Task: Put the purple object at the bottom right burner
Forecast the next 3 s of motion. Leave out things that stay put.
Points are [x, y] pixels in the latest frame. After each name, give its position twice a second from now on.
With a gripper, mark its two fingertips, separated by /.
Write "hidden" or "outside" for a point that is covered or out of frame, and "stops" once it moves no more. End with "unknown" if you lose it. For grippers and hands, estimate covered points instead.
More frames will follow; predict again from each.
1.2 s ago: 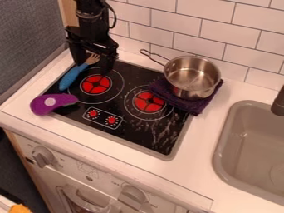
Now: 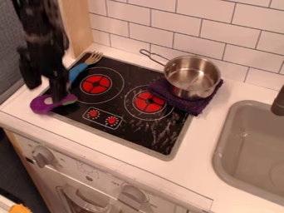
purple toy eggplant: [51, 103] [49, 101] [47, 99] [74, 107] [121, 121] [144, 128] [150, 131]
black robot gripper: [34, 88]/[58, 101] [34, 93]/[54, 105] [34, 97]/[50, 108] [63, 109]/[79, 119] [111, 125]/[128, 136] [133, 133]/[153, 143] [134, 127]/[163, 139]

